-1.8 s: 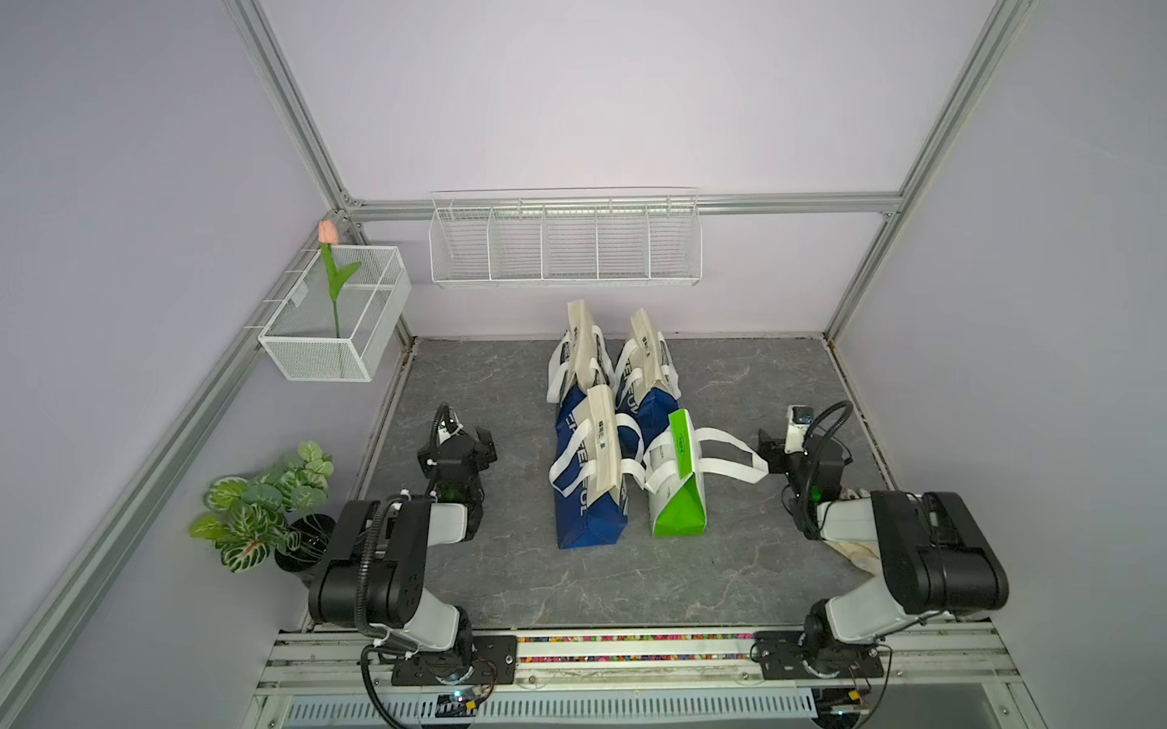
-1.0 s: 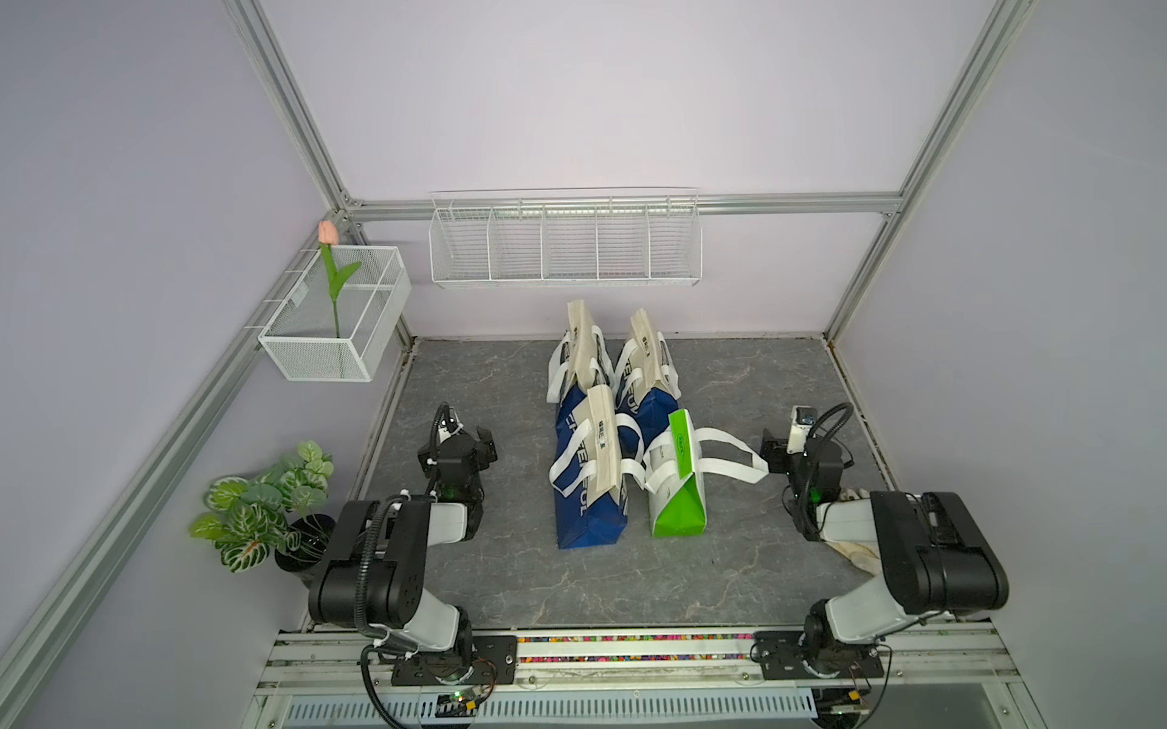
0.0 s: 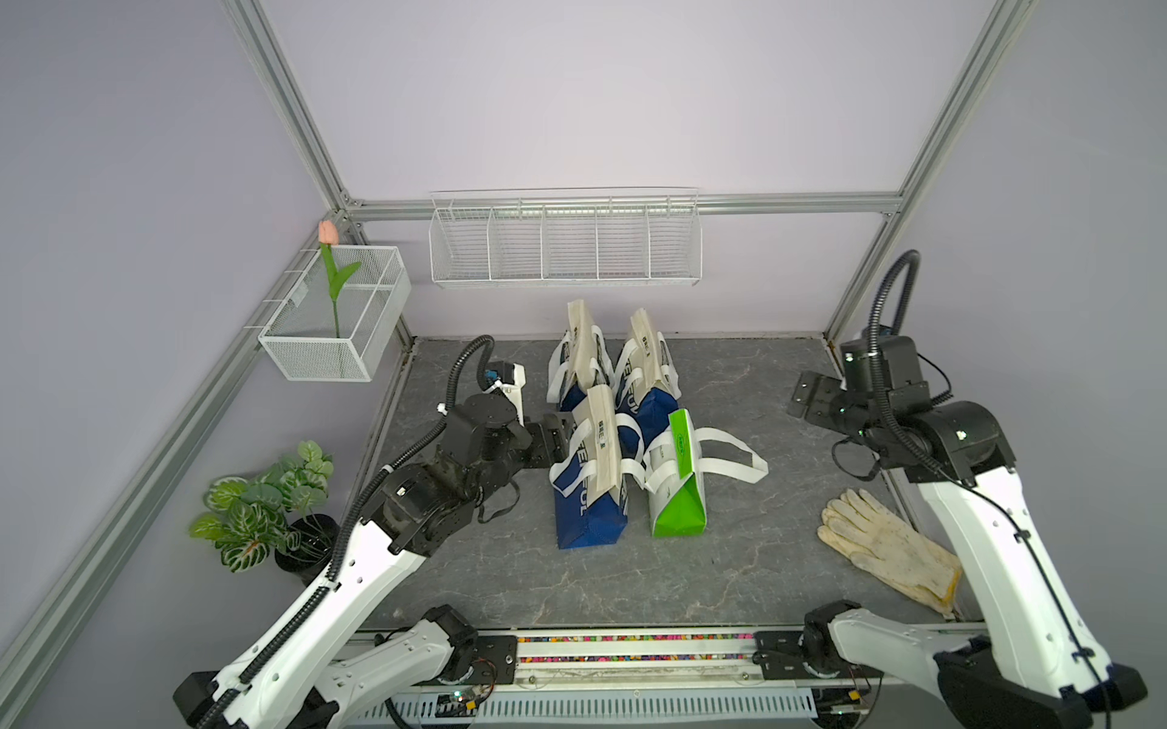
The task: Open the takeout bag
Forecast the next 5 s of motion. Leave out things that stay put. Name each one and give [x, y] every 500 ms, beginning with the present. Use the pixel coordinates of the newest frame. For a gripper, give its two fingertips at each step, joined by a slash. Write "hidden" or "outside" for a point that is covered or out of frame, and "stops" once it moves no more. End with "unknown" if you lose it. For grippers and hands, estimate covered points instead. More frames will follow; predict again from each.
green and white takeout bag: [680, 474] [680, 474] [680, 474] [684, 475] [689, 474] [692, 475] [693, 477] [708, 460] stops
left gripper: [571, 419]/[569, 448] [607, 413]/[604, 443] [644, 406]/[639, 438] [650, 403]/[645, 432] [649, 400]/[646, 425] [661, 396]/[659, 422] [674, 403]/[672, 428] [678, 398]/[676, 424] [682, 394]/[680, 419] [689, 398]/[686, 420] [698, 403]/[692, 422]
right gripper: [802, 377]/[791, 410] [746, 401]/[741, 436] [690, 425]/[690, 461] [690, 436]/[692, 470] [708, 436]/[711, 467] [711, 426]/[720, 454] [712, 430]/[722, 456] [721, 418]/[729, 440] [718, 411]/[731, 429] stops

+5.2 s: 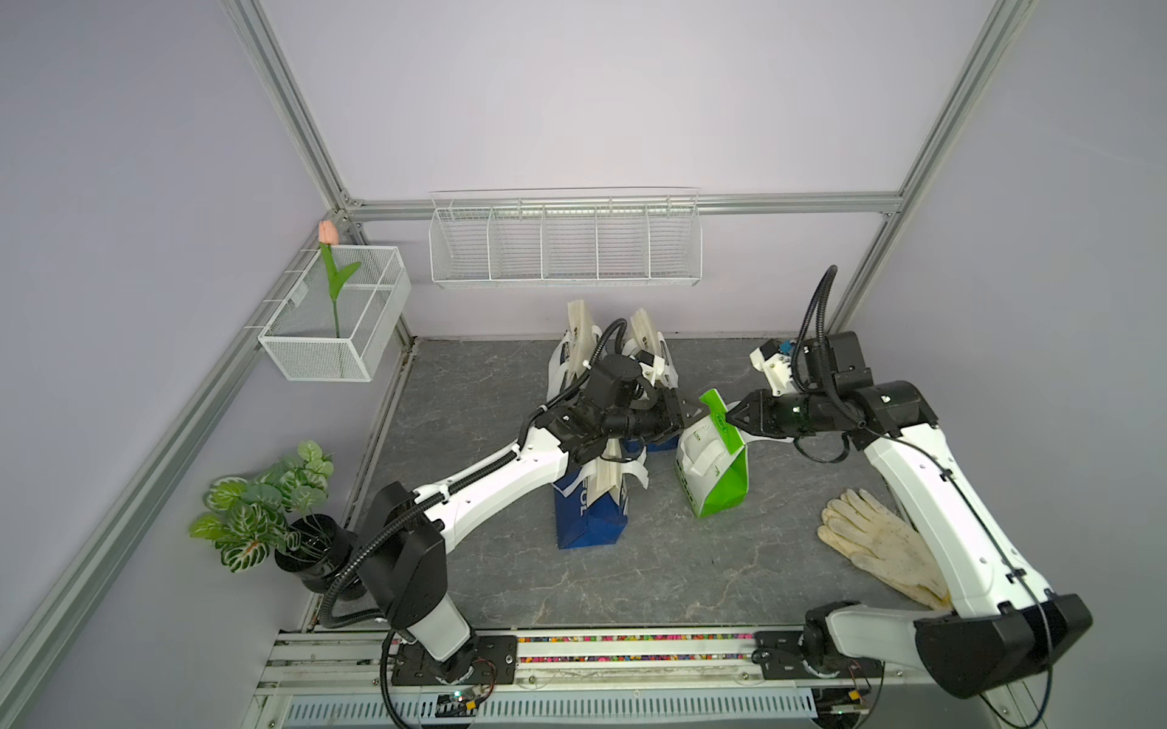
green and white takeout bag: [713, 456] [707, 459] [701, 462] [695, 465] [693, 468] [693, 469] [693, 471] [693, 472] [688, 469] stops
left gripper: [702, 405]/[695, 423] [700, 403]/[693, 419] [697, 402]/[691, 416] [695, 401]/[689, 412] [696, 398]/[691, 409] [694, 403]/[688, 413] [691, 410]/[685, 420] [687, 417]/[682, 426] [681, 417]/[676, 426] stops
right gripper: [724, 416]/[731, 425] [720, 417]/[727, 425] [717, 418]/[723, 426] [713, 419]/[718, 426] [710, 422]/[715, 430] [709, 438]/[717, 451] [708, 458]/[721, 477] [707, 477]/[724, 503] [702, 468]/[714, 495] [706, 457]/[714, 484] [697, 455]/[706, 484]

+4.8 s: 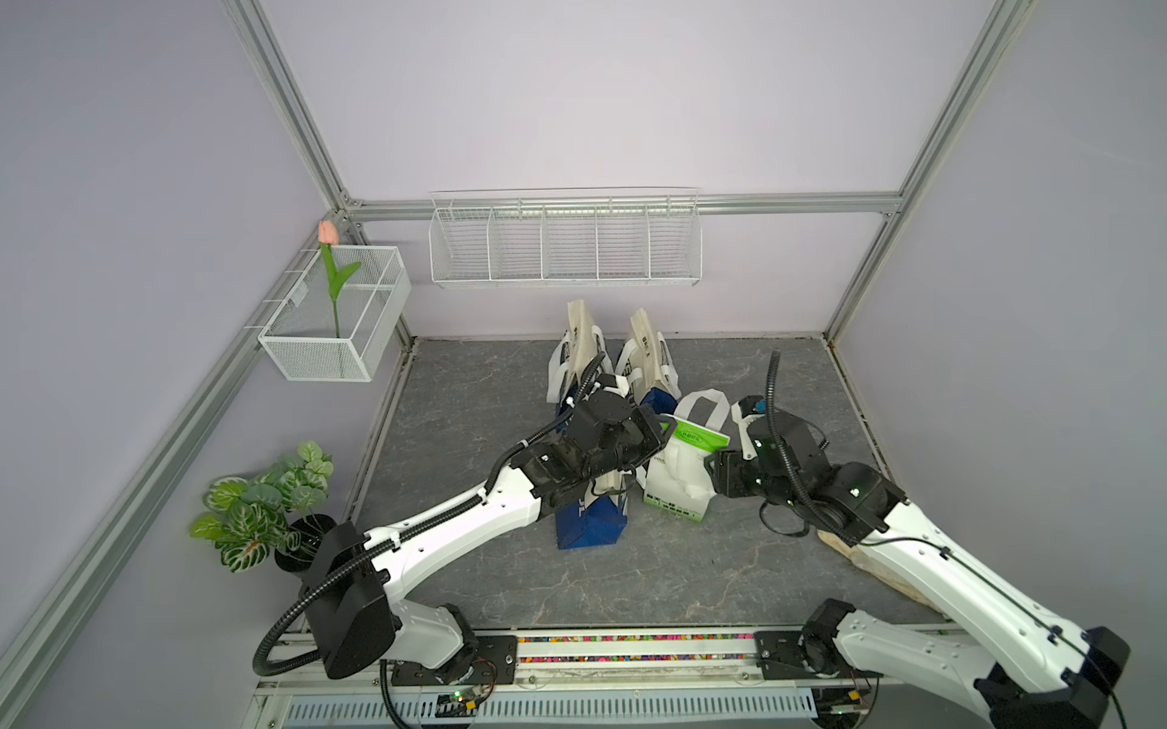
green and white takeout bag: [684, 465] [678, 467] [677, 467] [676, 467] [675, 467] [678, 468] [686, 468] [715, 472] stops
left gripper: [675, 421]/[671, 428] [675, 421]/[671, 428] [673, 421]/[669, 430] [672, 421]/[667, 432] [671, 421]/[666, 434] [671, 423]/[666, 435] [686, 385]/[677, 416] [707, 468]/[704, 479] [720, 461]/[717, 472] [719, 452]/[715, 463] [715, 448]/[711, 459]
right gripper: [704, 459]/[713, 487] [686, 448]/[697, 481] [687, 446]/[697, 478] [688, 444]/[698, 475] [687, 442]/[696, 470] [674, 435]/[686, 460] [706, 417]/[718, 447] [733, 419]/[742, 450] [729, 430]/[737, 456] [733, 435]/[744, 457] [721, 440]/[734, 461]

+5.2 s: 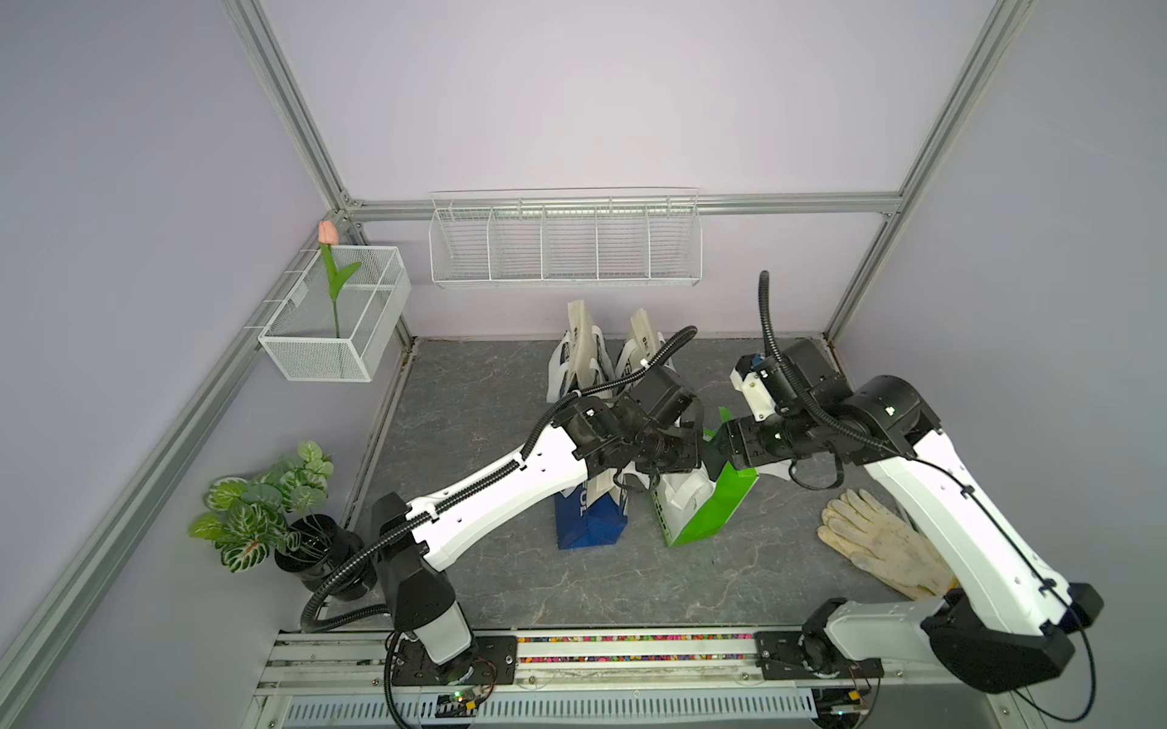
green and white takeout bag: [707, 479] [709, 479] [711, 478] [722, 464] [743, 437] [759, 420] [766, 416] stops
left gripper: [713, 448]/[709, 459] [713, 448]/[709, 459] [713, 447]/[709, 458] [720, 427]/[717, 438] [727, 400]/[723, 412] [705, 395]/[702, 410] [659, 422]/[655, 440] [621, 443]/[617, 465] [615, 444]/[611, 468] [609, 441]/[605, 467] [587, 428]/[587, 454]
right gripper: [711, 441]/[726, 463] [713, 441]/[726, 465] [731, 435]/[742, 460] [746, 426]/[753, 440] [766, 400]/[772, 407] [783, 379]/[789, 386] [791, 379]/[796, 386] [800, 379]/[806, 386] [813, 378]/[819, 385] [813, 372]/[819, 381] [815, 359]/[813, 383]

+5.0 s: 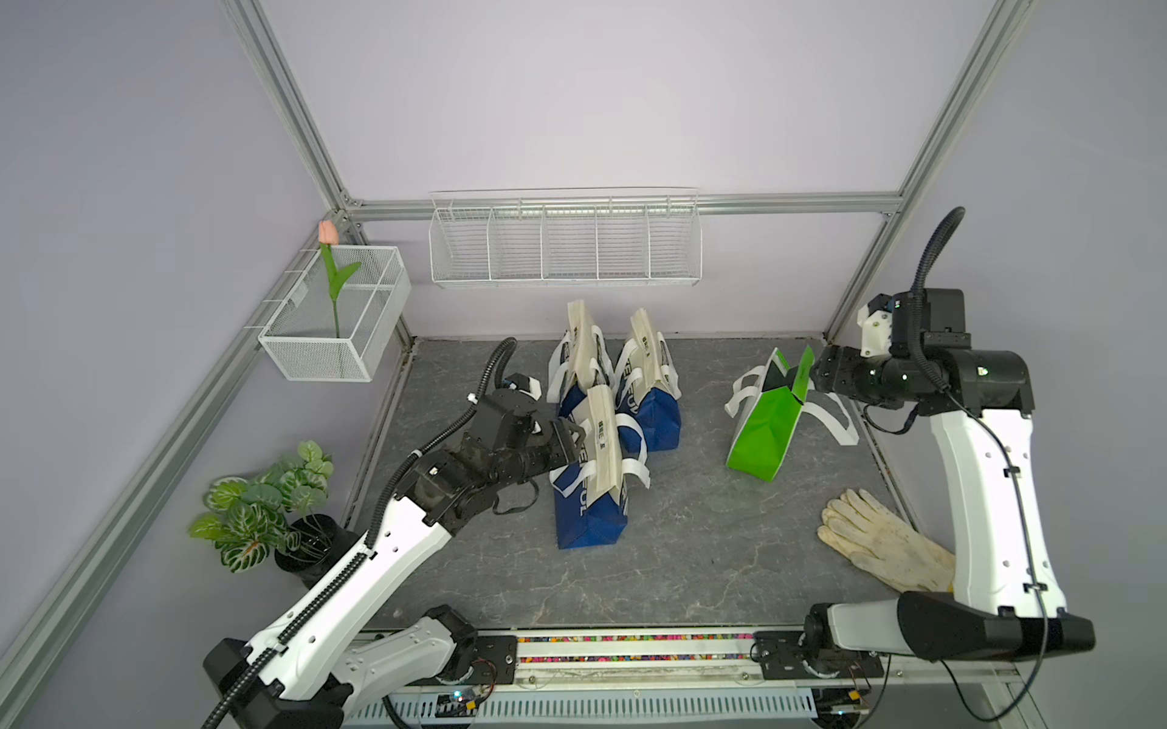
blue and beige takeout bag: [594, 470] [594, 470] [600, 473] [607, 476] [648, 475] [658, 472] [662, 470] [660, 470] [655, 474] stops
left gripper: [587, 428]/[587, 454] [585, 434]/[583, 454] [583, 433]/[580, 452] [580, 432]/[576, 450] [591, 427]/[588, 440] [596, 425]/[593, 437] [609, 419]/[605, 434] [609, 419]/[605, 436] [625, 405]/[618, 425] [634, 399]/[624, 419] [636, 402]/[627, 419]
right gripper: [815, 359]/[813, 383] [667, 421]/[678, 454] [643, 433]/[654, 464] [631, 434]/[640, 465] [655, 436]/[670, 467] [656, 445]/[673, 472] [671, 423]/[684, 450] [666, 426]/[682, 448] [666, 432]/[680, 450] stops

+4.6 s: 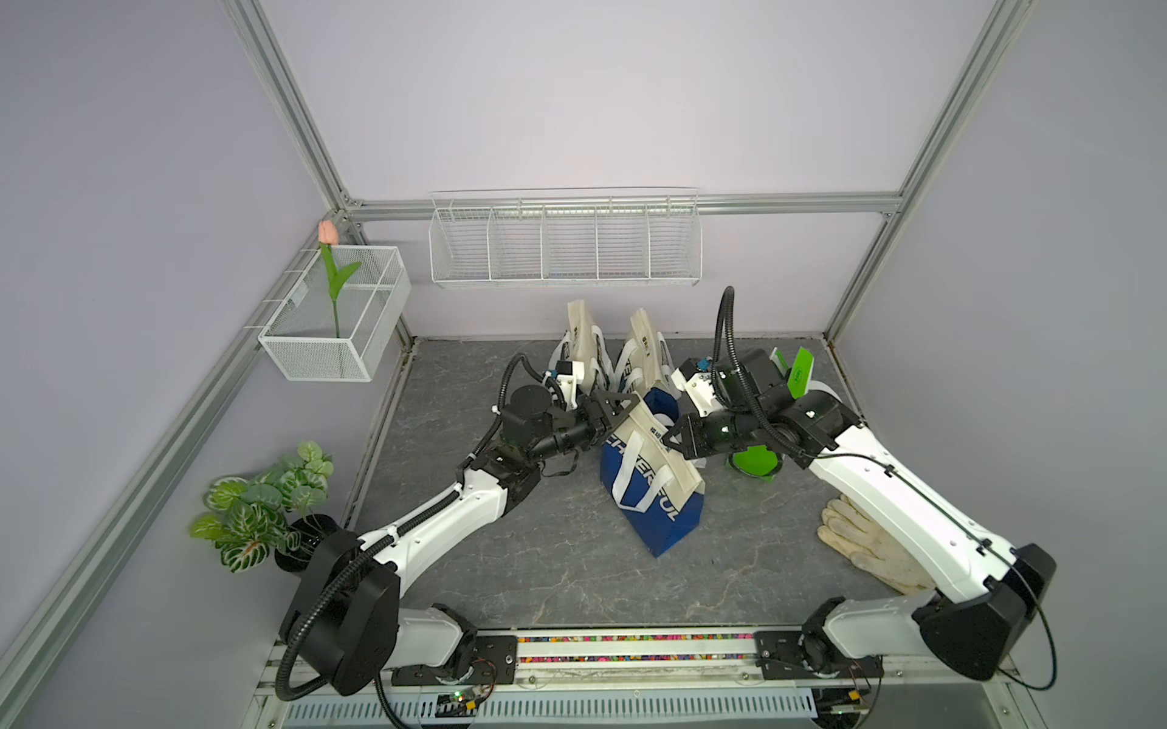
left gripper: [636, 399]/[625, 419] [636, 403]/[627, 419] [635, 407]/[628, 419] [632, 412]/[627, 421] [616, 421]/[610, 430] [614, 423]/[609, 432] [612, 424]/[606, 433] [618, 420]/[612, 430] [627, 416]/[622, 427] [634, 416]/[629, 426] [641, 415]/[635, 424]
right gripper: [664, 437]/[673, 448] [662, 438]/[672, 450] [661, 439]/[672, 452] [660, 439]/[672, 456] [649, 444]/[664, 473] [605, 458]/[620, 483] [621, 453]/[636, 477] [654, 468]/[667, 499] [648, 467]/[664, 498] [648, 465]/[665, 493] [650, 463]/[666, 488]

